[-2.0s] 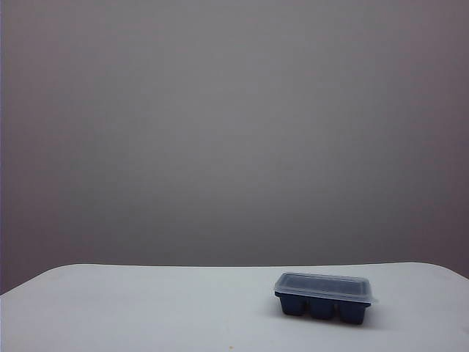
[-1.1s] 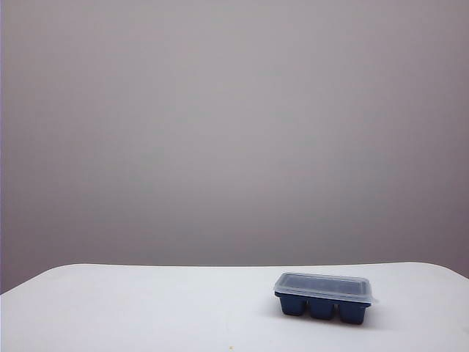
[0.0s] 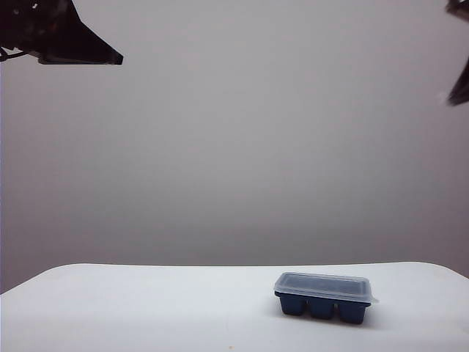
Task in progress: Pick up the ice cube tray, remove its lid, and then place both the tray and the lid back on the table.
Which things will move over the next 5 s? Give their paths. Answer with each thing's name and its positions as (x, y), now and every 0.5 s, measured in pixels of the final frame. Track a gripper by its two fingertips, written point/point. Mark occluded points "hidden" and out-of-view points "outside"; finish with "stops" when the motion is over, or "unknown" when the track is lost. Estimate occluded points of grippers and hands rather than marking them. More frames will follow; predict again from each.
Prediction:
dark blue ice cube tray: (322, 300) (322, 300) (322, 300) (322, 300) (322, 300) (314, 295) (295, 256) (247, 180) (205, 133) (192, 119) (180, 103)
clear plastic lid: (324, 287) (324, 287) (324, 287) (324, 287) (323, 287) (316, 283) (296, 245) (250, 167) (209, 119) (197, 105) (184, 89)
robot's left gripper: (121, 60)/(121, 60) (128, 71)/(131, 70) (136, 95)/(138, 93) (137, 94)/(140, 92) (136, 100)/(139, 97) (135, 104)/(138, 101) (131, 109)/(142, 99) (168, 111)/(172, 125) (171, 116)/(171, 121) (173, 106)/(177, 109) (173, 107)/(178, 108)
robot's right gripper: (448, 99)/(450, 101) (416, 182)/(418, 184) (388, 269)/(402, 282) (371, 282)/(384, 297) (363, 277)/(375, 292) (352, 291)/(356, 296) (335, 259)/(337, 264) (279, 153)/(280, 160) (254, 135)/(254, 142) (240, 125)/(240, 132) (226, 111)/(226, 119)

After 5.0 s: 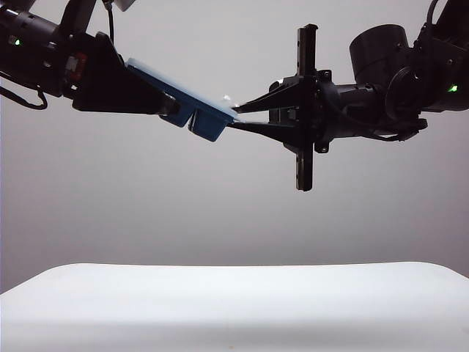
dark blue ice cube tray: (180, 103) (177, 101) (180, 100) (178, 98) (176, 99) (172, 107) (161, 129) (148, 146) (146, 178) (149, 239) (140, 260)
clear plastic lid: (184, 89) (183, 87) (184, 86) (183, 84) (181, 84) (181, 87) (220, 100) (290, 122) (306, 203) (323, 259) (331, 300)
robot's left gripper: (173, 107)/(178, 108) (173, 107)/(177, 108) (174, 107)/(177, 108) (173, 102)/(178, 105) (172, 103)/(177, 105) (169, 112)/(174, 115) (160, 131)/(166, 135) (144, 147)/(146, 155) (150, 191)/(147, 194) (151, 245)/(150, 251) (151, 246)/(150, 253)
robot's right gripper: (226, 111)/(226, 119) (225, 111)/(225, 119) (260, 96)/(259, 130) (247, 100)/(247, 127) (236, 110)/(236, 116) (236, 108)/(236, 112) (262, 90)/(262, 94) (332, 105)/(332, 109) (344, 184)/(345, 188) (365, 240)/(366, 243) (373, 244)/(379, 266)

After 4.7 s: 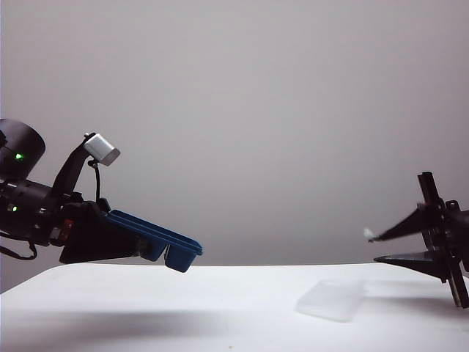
dark blue ice cube tray: (149, 240) (132, 280) (118, 310) (116, 314) stops
robot's left gripper: (151, 245)/(150, 252) (149, 251)/(147, 260) (142, 259)/(145, 271) (100, 199)/(123, 198) outside/(31, 77) outside outside outside outside outside outside
robot's right gripper: (371, 243)/(376, 262) (372, 242)/(378, 265) (372, 240)/(377, 262) (366, 141)/(366, 145) (463, 76)/(466, 77) outside outside outside outside outside outside

